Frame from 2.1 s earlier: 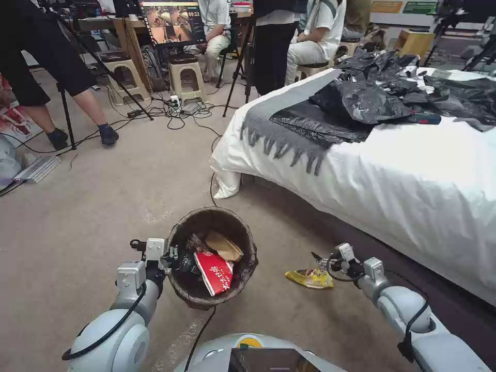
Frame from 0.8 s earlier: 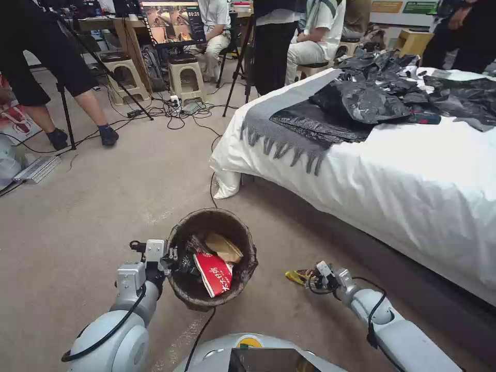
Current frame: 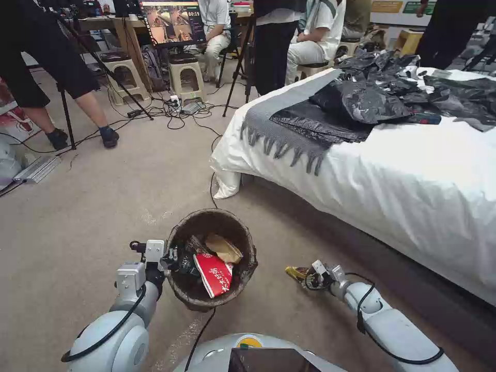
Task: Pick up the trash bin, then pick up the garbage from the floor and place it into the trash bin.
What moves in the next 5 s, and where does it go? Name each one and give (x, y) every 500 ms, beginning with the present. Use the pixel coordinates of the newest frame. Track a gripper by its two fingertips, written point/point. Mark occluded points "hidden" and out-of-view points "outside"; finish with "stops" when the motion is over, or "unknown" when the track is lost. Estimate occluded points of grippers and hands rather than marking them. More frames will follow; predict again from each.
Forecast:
yellow snack wrapper: (310, 277) (310, 279) (309, 282) (311, 285) (318, 271) (314, 233) (279, 205) (249, 221) (232, 237) (227, 238) (225, 251)
robot's right gripper: (315, 266)/(298, 279) (315, 268)/(298, 280) (310, 271)/(298, 280) (304, 275)/(301, 278) (308, 263)/(308, 263) (306, 215)/(306, 215) (268, 184)/(267, 184) (228, 206)/(228, 206) (215, 228)/(215, 228) (210, 229)/(209, 230) (219, 219)/(205, 234)

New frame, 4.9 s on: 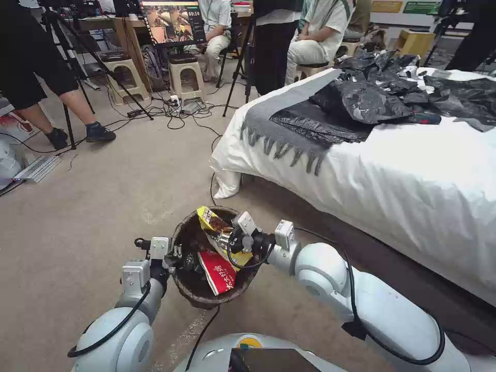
yellow snack wrapper: (224, 239) (223, 256) (221, 258) (220, 257) (220, 258) stops
robot's right gripper: (217, 221)/(207, 232) (224, 216)/(202, 240) (231, 207)/(208, 232) (262, 185)/(236, 205) (322, 198)/(290, 207) (360, 221)/(323, 225) (366, 229)/(328, 231) (362, 229)/(325, 231) stops

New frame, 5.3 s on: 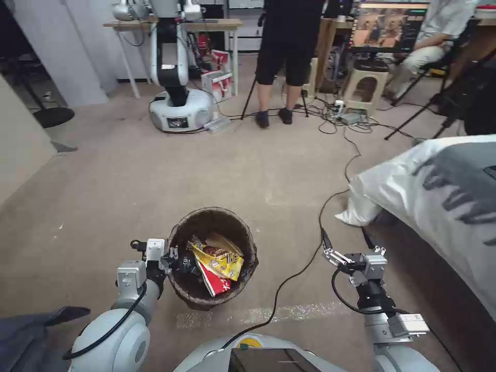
dark lined trash bin: (212, 258) (213, 259) (214, 260) (215, 262) (218, 264) (221, 265) (224, 270) (227, 276) (225, 276) (223, 275) (222, 274)
yellow snack wrapper: (217, 260) (218, 262) (219, 263) (221, 265) (223, 266) (226, 268) (225, 271) (223, 274) (222, 273) (221, 271) (221, 269)
robot's left gripper: (177, 237)/(178, 237) (178, 237)/(179, 237) (179, 238)/(179, 238) (182, 239)/(182, 239) (186, 238)/(186, 238) (189, 244)/(190, 244) (193, 255)/(194, 255) (196, 262)/(197, 262) (195, 265)/(196, 265) (194, 266)/(194, 266) (190, 267)/(196, 265)
robot's right gripper: (361, 229)/(324, 230) (361, 229)/(324, 230) (361, 228)/(324, 230) (354, 224)/(318, 226) (348, 222)/(313, 224) (351, 221)/(316, 222) stops

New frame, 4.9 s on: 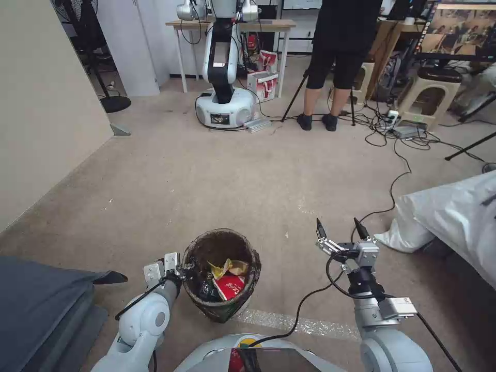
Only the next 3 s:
robot's left gripper: (194, 266)/(194, 266) (183, 268)/(202, 264) (175, 259)/(203, 254) (150, 220)/(184, 218) (111, 215)/(154, 214) (117, 224)/(160, 224) (117, 225)/(160, 225)
robot's right gripper: (354, 221)/(318, 221) (353, 220)/(318, 220) (354, 220)/(318, 220) (358, 221)/(322, 221) (371, 227)/(333, 224) (379, 241)/(339, 236) (380, 244)/(339, 239)

